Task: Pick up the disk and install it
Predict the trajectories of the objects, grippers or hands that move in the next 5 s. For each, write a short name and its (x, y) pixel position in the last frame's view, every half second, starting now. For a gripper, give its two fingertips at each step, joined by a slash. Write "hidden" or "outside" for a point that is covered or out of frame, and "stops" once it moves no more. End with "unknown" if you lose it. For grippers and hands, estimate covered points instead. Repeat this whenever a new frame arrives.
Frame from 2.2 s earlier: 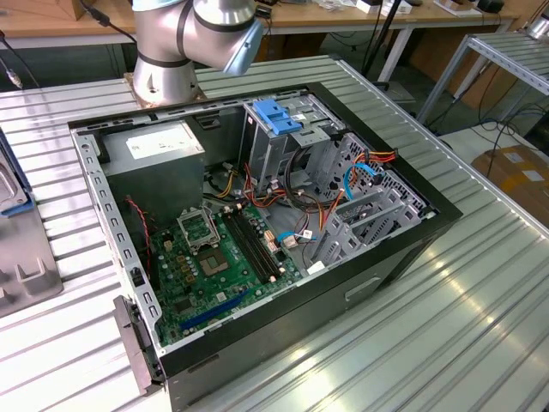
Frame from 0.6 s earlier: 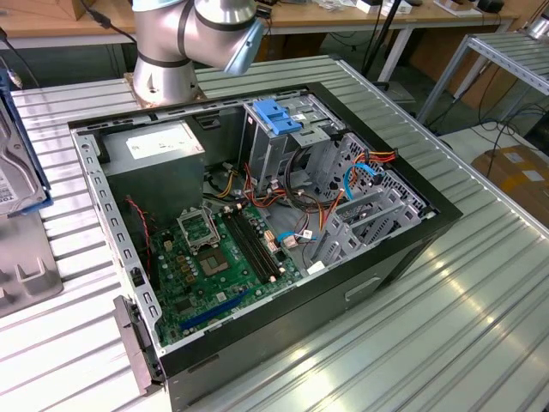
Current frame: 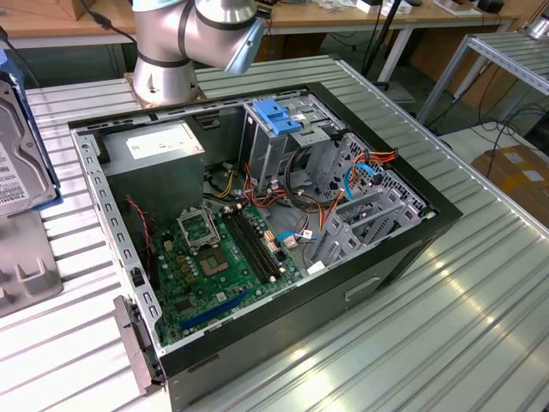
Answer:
hard disk in blue caddy: (10, 153) (12, 151) (14, 149) (15, 148) (17, 147) (19, 146) (21, 145) (24, 144) (26, 144) (30, 144) (33, 143)

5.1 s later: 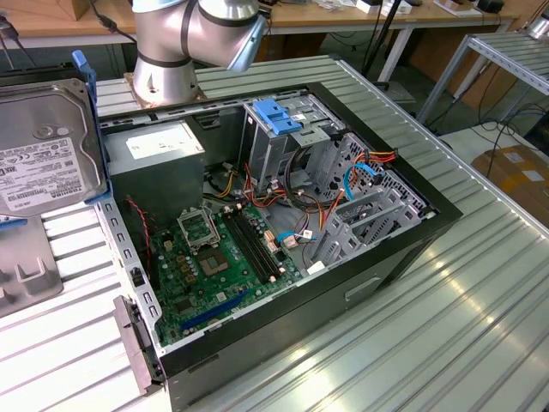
hard disk in blue caddy: (33, 143) (37, 143) (40, 143) (44, 143) (48, 143) (52, 143) (57, 143) (62, 143) (67, 143) (73, 143) (79, 143)
gripper: outside outside outside outside outside/(6, 145) (3, 119)/(12, 145) (10, 118)/(20, 144) (15, 118)/(24, 144) (20, 118)/(30, 144) (28, 118)/(38, 144) (33, 118)/(43, 143)

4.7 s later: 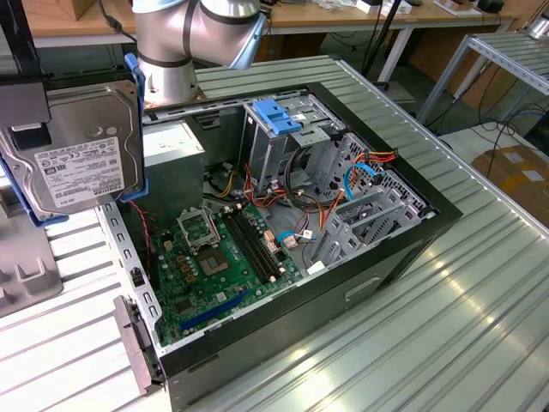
hard disk in blue caddy: (75, 143) (81, 143) (86, 143) (91, 143) (96, 142) (102, 142) (107, 141) (113, 140) (118, 140) (124, 139) (129, 139)
gripper: (30, 118)/(40, 144) (35, 118)/(45, 143) (42, 118)/(52, 143) (49, 118)/(59, 143) (53, 118)/(64, 143) (60, 118)/(71, 143) (66, 118)/(77, 142) (72, 117)/(83, 142) (77, 117)/(88, 142) (83, 117)/(95, 141) (90, 117)/(101, 141)

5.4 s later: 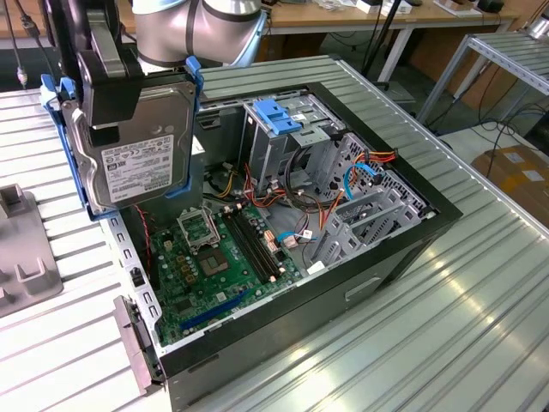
hard disk in blue caddy: (134, 138) (139, 138) (144, 137) (149, 137) (154, 136) (159, 135) (163, 135) (168, 134) (172, 133) (176, 132) (190, 131)
gripper: (94, 116)/(106, 140) (101, 116)/(113, 140) (107, 115)/(119, 139) (113, 115)/(125, 138) (118, 114)/(130, 137) (123, 114)/(135, 137) (127, 113)/(140, 136) (133, 113)/(145, 135) (138, 112)/(151, 134) (143, 112)/(156, 134) (149, 111)/(162, 133)

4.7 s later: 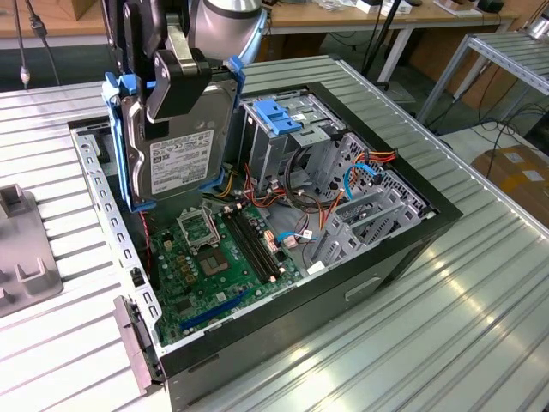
hard disk in blue caddy: (178, 132) (198, 130) (216, 128) (232, 126) (235, 127) (238, 129) (242, 133) (246, 138) (250, 143) (254, 148) (258, 153)
gripper: (145, 111)/(158, 133) (151, 111)/(164, 133) (192, 106)/(205, 126) (203, 105)/(217, 125) (207, 105)/(220, 125) (209, 107)/(223, 127) (213, 111)/(227, 132) (219, 118)/(233, 139) (222, 123)/(237, 144) (226, 127)/(240, 149) (230, 131)/(245, 153)

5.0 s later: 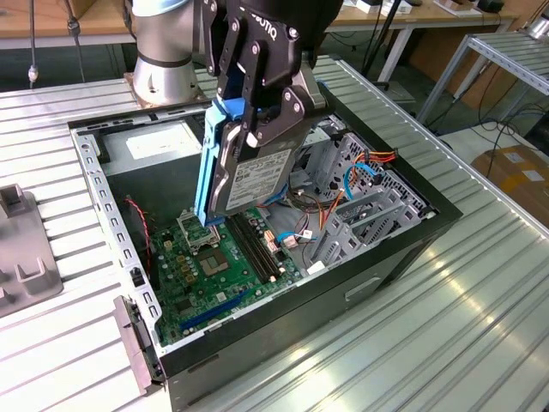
hard disk in blue caddy: (258, 153) (261, 155) (265, 157) (270, 159) (276, 161) (281, 162) (287, 162) (293, 162) (299, 162) (306, 162) (313, 162)
gripper: (230, 131)/(245, 153) (234, 134)/(249, 156) (237, 135)/(252, 158) (242, 137)/(257, 160) (246, 138)/(262, 161) (254, 140)/(270, 162) (261, 140)/(277, 163) (267, 141)/(283, 163) (276, 141)/(292, 163) (283, 141)/(299, 163) (290, 141)/(307, 163)

